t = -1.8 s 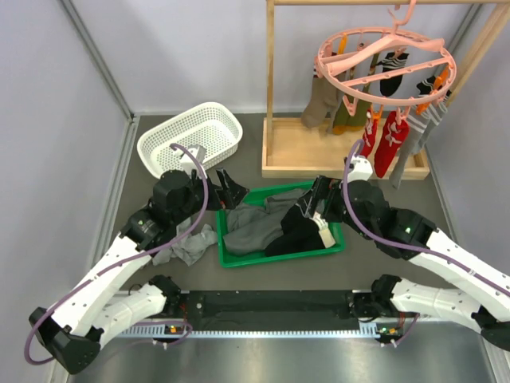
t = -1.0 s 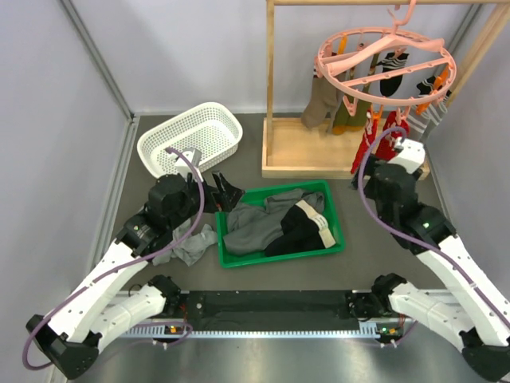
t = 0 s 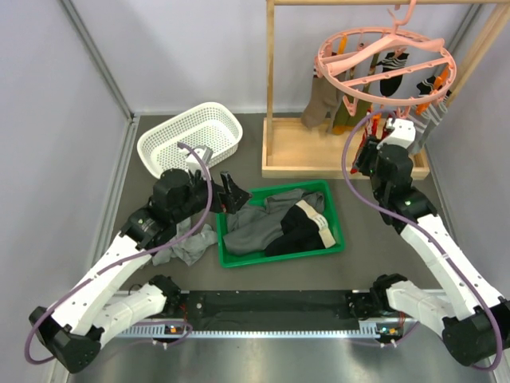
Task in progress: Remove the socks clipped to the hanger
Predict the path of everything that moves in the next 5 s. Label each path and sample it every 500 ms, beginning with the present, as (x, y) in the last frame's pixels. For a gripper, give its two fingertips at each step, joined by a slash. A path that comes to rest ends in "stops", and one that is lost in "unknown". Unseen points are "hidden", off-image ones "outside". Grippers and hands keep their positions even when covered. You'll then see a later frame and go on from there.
red patterned sock: (363, 144) (350, 150) (339, 154) (339, 148) (336, 147) (335, 147) (335, 148) (335, 148) (324, 166) (275, 158) (210, 126)
red patterned sock: (390, 143) (389, 143) (387, 143) (380, 142) (376, 144) (373, 146) (373, 145) (374, 145) (372, 146) (377, 146) (387, 143)
grey sock with white stripes: (407, 148) (407, 148) (406, 149) (400, 150) (396, 151) (393, 151) (394, 151) (395, 151) (392, 152) (396, 151) (405, 148)
grey sock with white stripes: (428, 126) (427, 127) (426, 128) (421, 132) (414, 136) (407, 140) hidden hidden hidden hidden (425, 127)
robot's left gripper: (230, 190)/(251, 194) (247, 176)/(266, 181) (297, 159)/(312, 171) (325, 171)/(330, 176) (326, 169)/(326, 169) (325, 170)/(325, 170) (326, 172)/(326, 172) (327, 173)/(327, 173) (326, 175)/(326, 175) (302, 166)/(302, 166) (213, 117)/(213, 117)
robot's right gripper: (362, 150)/(376, 153) (354, 155)/(354, 155) (336, 157)/(336, 157) (331, 158)/(331, 158) (352, 135)/(370, 139) (351, 108)/(375, 111) (347, 110)/(369, 112) (347, 105)/(366, 107) (356, 105)/(358, 105) (350, 109)/(364, 111) (347, 142)/(377, 141)

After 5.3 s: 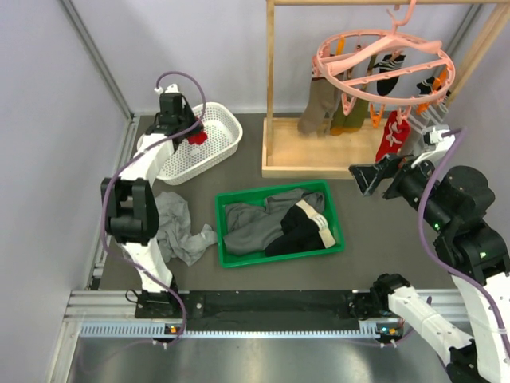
red patterned sock: (196, 136) (205, 144) stops
red patterned sock: (392, 141) (390, 142) (390, 142) (390, 143) (389, 143) (385, 143) (374, 145) (366, 146) (366, 144) stops
robot's left gripper: (200, 126)/(201, 126) (187, 128)/(210, 119) (199, 153)/(223, 146) (219, 176)/(244, 176) (221, 174)/(245, 176) (226, 175)/(249, 179) (266, 164)/(287, 174) (315, 162)/(335, 177) (346, 166)/(353, 172) (346, 171)/(346, 171) (343, 167)/(343, 167)
robot's right gripper: (352, 164)/(381, 160) (359, 166)/(390, 165) (363, 151)/(398, 151) (377, 152)/(409, 157) (383, 148)/(402, 151) (388, 148)/(389, 148) (372, 150)/(372, 150) (362, 146)/(362, 146) (360, 146)/(360, 146) (374, 137)/(387, 142) (387, 122)/(406, 128)

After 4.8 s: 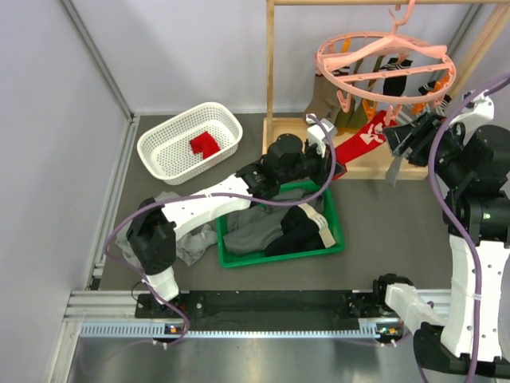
red patterned sock: (363, 143) (361, 143) (361, 144) (361, 144) (323, 181) (270, 146) (231, 152) (192, 158) (177, 159) stops
robot's left gripper: (344, 169)/(344, 169) (344, 169)/(344, 169) (344, 170)/(344, 170) (343, 171)/(343, 171) (340, 171)/(340, 171) (266, 129)/(266, 129) (190, 125)/(190, 125) (186, 144)/(202, 134) (181, 143)/(205, 132) (201, 164)/(227, 160) (206, 164)/(232, 163)
robot's right gripper: (386, 128)/(405, 134) (384, 114)/(404, 118) (381, 109)/(399, 110) (391, 105)/(395, 105) (392, 105)/(395, 105) (392, 106)/(394, 106) (390, 109)/(393, 109) (388, 116)/(401, 117) (400, 122)/(415, 125) (425, 128)/(442, 135) (417, 129)/(433, 132)

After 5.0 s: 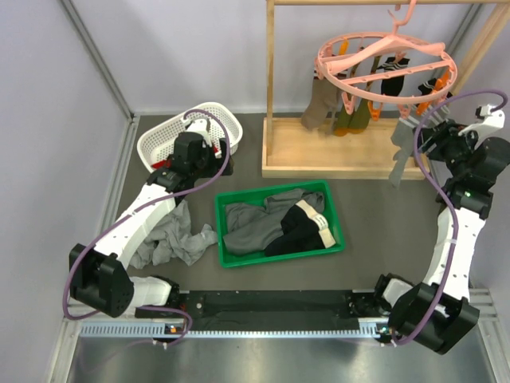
grey sock with white stripes: (404, 146) (404, 145) (383, 145) (370, 145) (368, 144) (365, 148) (360, 149) (349, 148) (344, 150) (343, 151) (325, 174)
grey sock with white stripes: (426, 128) (426, 128) (416, 132) (407, 137) (404, 138) (402, 140) (409, 140) (401, 144) (392, 148) (386, 150) (383, 150)
pink round clip hanger: (386, 67) (386, 67) (386, 68) (387, 69) (388, 69) (387, 69) (385, 67) (383, 66) (378, 66) stops
robot's left gripper: (206, 164)/(232, 163) (209, 165)/(235, 164) (229, 161)/(254, 164) (294, 160)/(316, 172) (336, 155)/(358, 171) (360, 166)/(361, 167) (346, 168)/(346, 168) (331, 164)/(331, 164) (327, 165)/(327, 165) stops
robot's right gripper: (416, 128)/(433, 132) (412, 129)/(414, 129) (394, 126)/(394, 126) (379, 127)/(379, 127) (380, 122)/(380, 122) (379, 125)/(380, 126) (397, 114)/(414, 121) (393, 112)/(412, 118) (377, 107)/(394, 110) (367, 106)/(384, 109) (369, 105)/(372, 105)

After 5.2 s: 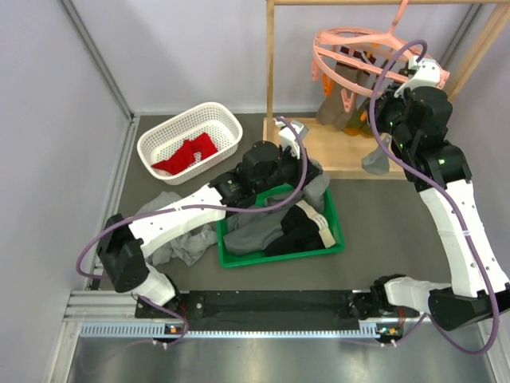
grey sock with white stripes: (315, 187) (259, 172) (197, 146) (198, 150) (195, 148) stops
grey sock with white stripes: (382, 149) (379, 150) (379, 152) (381, 153) (379, 152) (377, 152) (373, 152) (376, 153) (369, 153) (361, 153) (359, 155)
pink round clip hanger: (378, 64) (377, 66) (372, 67) (370, 68) (368, 67) (366, 66) (364, 67) (363, 67) (365, 67) stops
robot's left gripper: (322, 170)/(322, 170) (253, 132)/(253, 132) (200, 131)/(200, 131) (192, 144)/(212, 134) (213, 126)/(236, 123) (307, 152)/(327, 167) (349, 161)/(370, 179) (349, 152)/(370, 168) (360, 167)/(360, 167) (356, 165)/(356, 165) (353, 169)/(353, 169)
robot's right gripper: (370, 105)/(372, 105) (372, 105)/(374, 105) (366, 103)/(368, 104) (363, 105)/(365, 105) (357, 100)/(358, 101) (353, 98)/(354, 99) (349, 100)/(351, 101) (348, 100)/(350, 101) (352, 104)/(358, 107) (378, 110)/(396, 116) (381, 112)/(405, 116)

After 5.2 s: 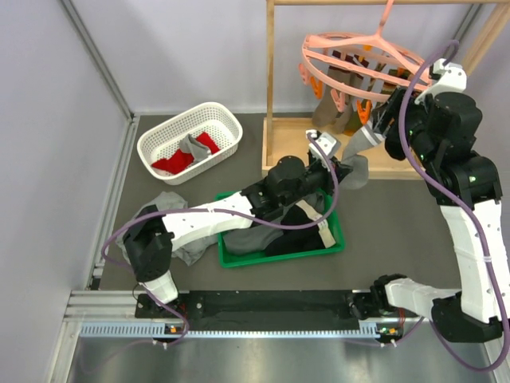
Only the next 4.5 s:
grey sock with white stripes: (359, 156) (358, 158) (357, 158) (357, 158) (346, 180) (278, 142) (198, 147) (185, 157) stops
robot's left gripper: (352, 168)/(352, 168) (350, 173)/(350, 173) (350, 173)/(350, 173) (350, 174)/(350, 174) (346, 175)/(346, 175) (282, 139)/(282, 139) (193, 121)/(193, 121) (181, 134)/(202, 124) (235, 119)/(258, 120) (315, 157)/(337, 171)
robot's right gripper: (375, 111)/(398, 115) (369, 106)/(389, 109) (369, 107)/(386, 109) (371, 106)/(385, 108) (379, 103)/(380, 103) (371, 106)/(372, 106) (368, 105)/(371, 105) (366, 104)/(369, 105) (361, 102)/(364, 103) (359, 102)/(362, 103)

